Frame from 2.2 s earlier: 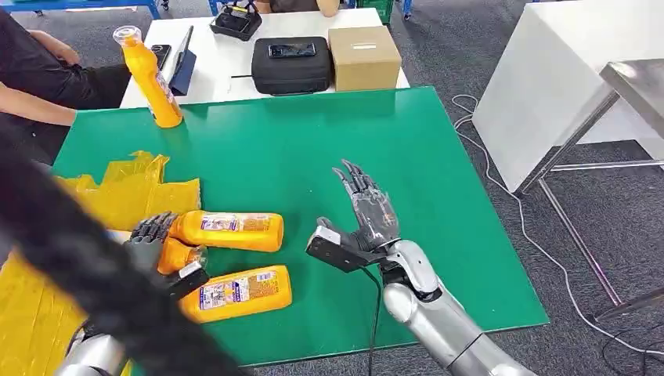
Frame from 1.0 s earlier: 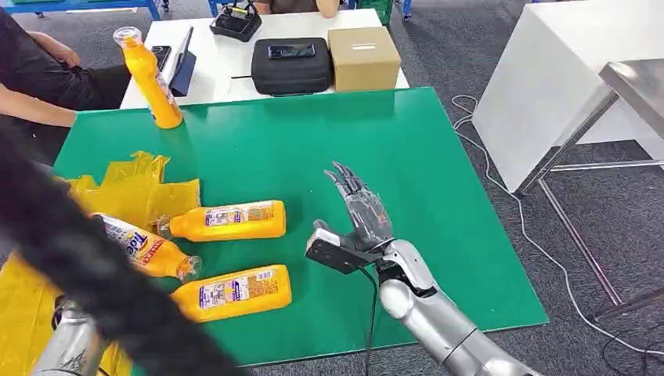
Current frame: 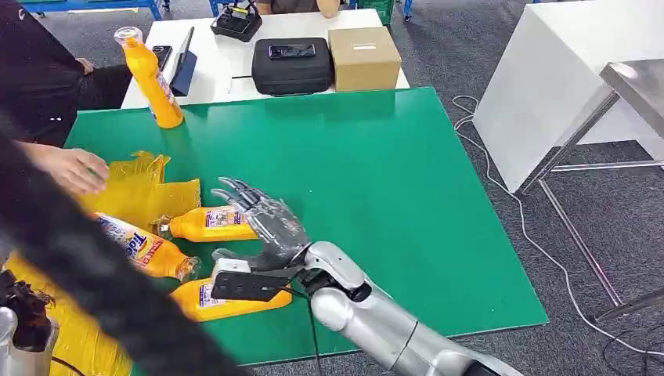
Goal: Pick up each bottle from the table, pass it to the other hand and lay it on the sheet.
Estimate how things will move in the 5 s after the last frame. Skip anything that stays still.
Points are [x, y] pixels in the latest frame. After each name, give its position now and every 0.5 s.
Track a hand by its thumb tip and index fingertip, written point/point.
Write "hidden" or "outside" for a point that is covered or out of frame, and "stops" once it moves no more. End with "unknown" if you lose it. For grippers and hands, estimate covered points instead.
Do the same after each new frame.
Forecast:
orange detergent bottle: [135, 246] [113, 221] [121, 155] [140, 101] stops
orange detergent bottle: [228, 294] [228, 294] [228, 294] [228, 294] [228, 294] [224, 292] [221, 291] [221, 288] [231, 271] [247, 230] [235, 186]
left robot hand: [50, 249]/[16, 213] [55, 246]/[23, 206] [62, 244]/[34, 203] [70, 240]/[44, 200] [73, 234]/[47, 197] [79, 228]/[53, 192] [83, 228]/[57, 192] [83, 230]/[57, 193] [82, 235]/[57, 199] [78, 244]/[57, 208] [107, 210]/[108, 175]
right robot hand: [215, 253]/[212, 190] [184, 274]/[172, 212] [182, 300]/[172, 239] [197, 316]/[195, 257] [207, 315]/[211, 256] [219, 314]/[225, 259] [224, 313]/[233, 262] [230, 310]/[239, 264] [249, 293]/[255, 250] [272, 257]/[278, 215] [260, 216]/[270, 169]
person's right hand: [102, 166]/[108, 179] [92, 182]/[99, 193] [110, 151]/[126, 166] [131, 114]/[148, 137] [114, 99]/[117, 109] [112, 92]/[125, 105] stops
person's left hand: [87, 62]/[92, 71] [88, 62]/[93, 71] [88, 62]/[94, 71] [87, 62]/[94, 70] [86, 61]/[92, 70] [90, 63]/[97, 70] [91, 64]/[100, 71] [90, 63]/[98, 72] [80, 58]/[85, 70] [65, 50]/[66, 64] [68, 48]/[72, 60]

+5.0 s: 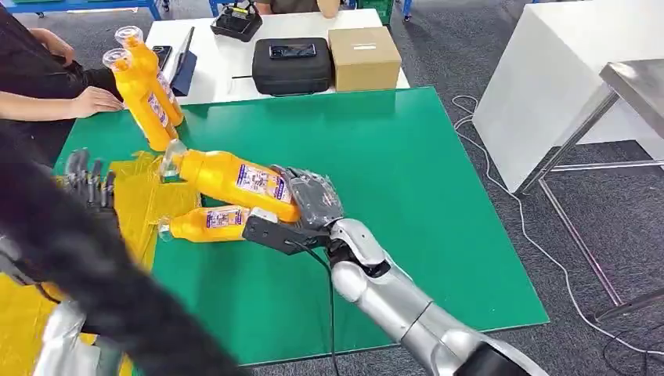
orange detergent bottle: [234, 183] [239, 173] [239, 169] [237, 166] [230, 167] [220, 163] [206, 160] [193, 166] [178, 172] [165, 177] [151, 185]
left robot hand: [109, 208]/[111, 172] [164, 160]/[170, 140] [158, 159]/[154, 140] [147, 162]/[135, 143] [120, 172]/[107, 156] [121, 175]/[116, 159] [143, 173]/[154, 155] [163, 168]/[157, 140] [166, 165]/[148, 130] [157, 168]/[137, 133] [153, 172]/[135, 139]
right robot hand: [259, 213]/[270, 166] [254, 207]/[273, 162] [257, 206]/[275, 156] [258, 207]/[275, 153] [255, 210]/[269, 155] [248, 207]/[261, 152] [236, 204]/[249, 147] [224, 207]/[237, 151] [211, 212]/[224, 156] [203, 216]/[213, 159] [195, 224]/[199, 164]

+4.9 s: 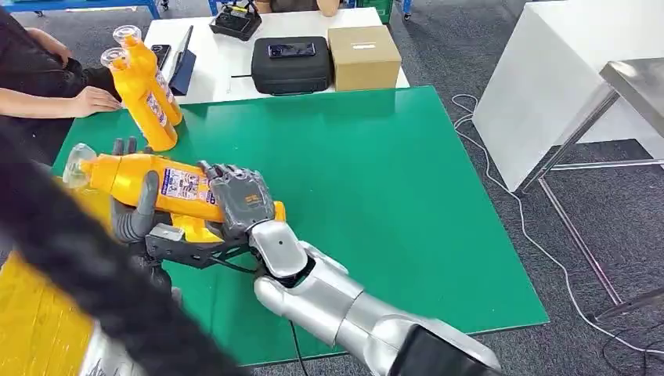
orange detergent bottle: [154, 184] [145, 189] [141, 190] [137, 190] [133, 191] [131, 194] [130, 196] [90, 198] [71, 198] [98, 217] [126, 235]
left robot hand: [151, 171]/[133, 137] [156, 175]/[140, 144] [151, 175]/[139, 149] [147, 175]/[138, 153] [142, 176]/[137, 157] [125, 177]/[120, 158] [108, 179]/[104, 160] [72, 196]/[70, 170] [63, 212]/[64, 170] [99, 240]/[108, 191] [127, 258]/[143, 210]
right robot hand: [197, 223]/[200, 163] [190, 226]/[194, 166] [189, 228]/[190, 163] [188, 229]/[186, 160] [187, 231]/[183, 157] [206, 212]/[218, 149] [226, 194]/[253, 140] [242, 189]/[266, 137] [249, 186]/[270, 136] [251, 187]/[272, 139] [254, 189]/[275, 143]
person's right hand: [109, 92]/[121, 105] [109, 92]/[121, 105] [109, 92]/[121, 105] [109, 92]/[121, 105] [109, 92]/[121, 105] [109, 92]/[121, 105] [109, 92]/[121, 105] [109, 92]/[121, 105] [90, 71]/[107, 86] [82, 60]/[95, 74] [86, 74]/[95, 85]
person's left hand: [67, 50]/[66, 65] [67, 50]/[66, 65] [67, 50]/[66, 65] [67, 50]/[66, 65] [67, 50]/[66, 65] [67, 50]/[66, 65] [67, 50]/[66, 65] [67, 50]/[66, 65] [66, 49]/[69, 60] [68, 50]/[74, 60] [76, 55]/[83, 65]

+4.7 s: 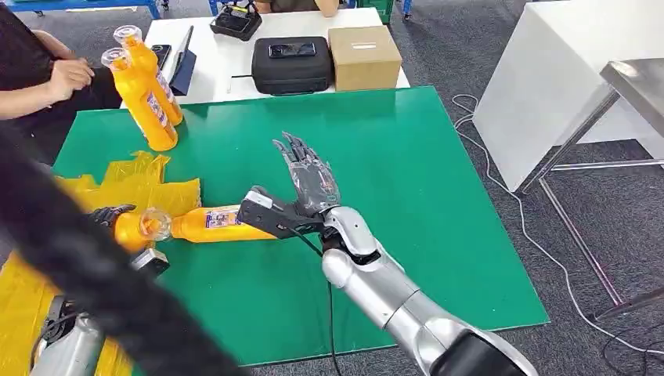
orange detergent bottle: [118, 231] [131, 238] [143, 245] [150, 250] [131, 250] [115, 233] [109, 150] [105, 83] stops
left robot hand: [119, 254]/[134, 207] [132, 260]/[148, 212] [145, 266]/[163, 217] [149, 266]/[167, 219] [118, 248]/[129, 206] [92, 232]/[99, 193] [86, 224]/[94, 183] [81, 218]/[90, 176] [82, 219]/[91, 177] [83, 220]/[92, 178] [73, 234]/[83, 190]
right robot hand: [253, 188]/[274, 141] [255, 190]/[275, 144] [257, 192]/[276, 146] [258, 194]/[276, 150] [255, 198]/[272, 155] [250, 204]/[267, 161] [239, 215]/[256, 170] [230, 225]/[247, 178] [229, 226]/[246, 179] [228, 227]/[245, 180] [238, 224]/[253, 175]
person's right hand: [85, 62]/[93, 74] [87, 82]/[96, 93] [90, 102]/[98, 112] [89, 125]/[97, 134] [75, 156]/[83, 172] [68, 174]/[78, 194] [88, 133]/[103, 153] [103, 100]/[121, 119] [101, 97]/[115, 113] [98, 94]/[108, 106] [98, 93]/[107, 105]
person's left hand: [71, 52]/[77, 62] [80, 57]/[87, 66] [89, 62]/[97, 70] [96, 66]/[104, 73] [92, 63]/[99, 72] [89, 61]/[95, 71] outside outside outside [73, 48]/[77, 62] [73, 48]/[77, 61]

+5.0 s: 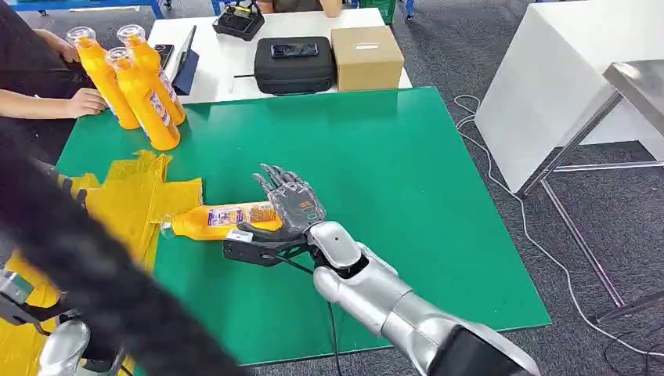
orange detergent bottle: [226, 221] [226, 221] [226, 221] [248, 222] [252, 223] [252, 223] [252, 223] [256, 224] [261, 224] [263, 225] [265, 230]
left robot hand: [73, 234]/[83, 190] [75, 213]/[83, 169] [93, 213]/[95, 162] [106, 217]/[98, 154] [119, 216]/[109, 151] [120, 218]/[109, 151] [119, 218]/[109, 152] [123, 217]/[112, 151] [127, 216]/[115, 149] [126, 216]/[115, 148] [121, 217]/[108, 150]
right robot hand: [238, 224]/[253, 175] [230, 228]/[241, 167] [220, 231]/[234, 175] [225, 231]/[240, 176] [238, 236]/[251, 186] [260, 245]/[267, 205] [269, 247]/[271, 210] [274, 245]/[277, 208] [280, 243]/[283, 207] [282, 244]/[285, 208] [288, 251]/[290, 211]
person's right hand: [98, 93]/[107, 105] [81, 114]/[92, 126] [125, 170]/[128, 188] [159, 182]/[167, 195] [65, 112]/[87, 119] [66, 123]/[76, 134] [73, 128]/[80, 141] [74, 130]/[81, 142] [75, 132]/[83, 143] [73, 132]/[81, 144] [66, 133]/[74, 145]

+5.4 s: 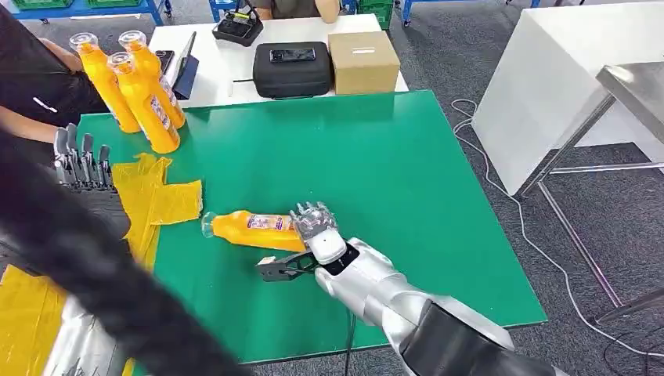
orange detergent bottle: [265, 231] [265, 237] [267, 235] [273, 221] [276, 204] [270, 186] [250, 181] [221, 188] [192, 195] [169, 207] [161, 218]
left robot hand: [118, 215]/[105, 145] [116, 210]/[100, 142] [109, 210]/[96, 146] [96, 217]/[92, 165] [83, 226]/[89, 181] [80, 237]/[95, 194] [100, 238]/[119, 202] [129, 231]/[148, 206] [159, 224]/[177, 210] [175, 217]/[189, 203] [173, 213]/[179, 189]
right robot hand: [288, 251]/[290, 212] [291, 256]/[295, 216] [295, 253]/[300, 215] [300, 240]/[307, 206] [305, 227]/[313, 193] [304, 215]/[313, 177] [288, 216]/[298, 171] [266, 228]/[275, 176] [244, 240]/[252, 180] [227, 254]/[235, 189] [223, 265]/[229, 197]

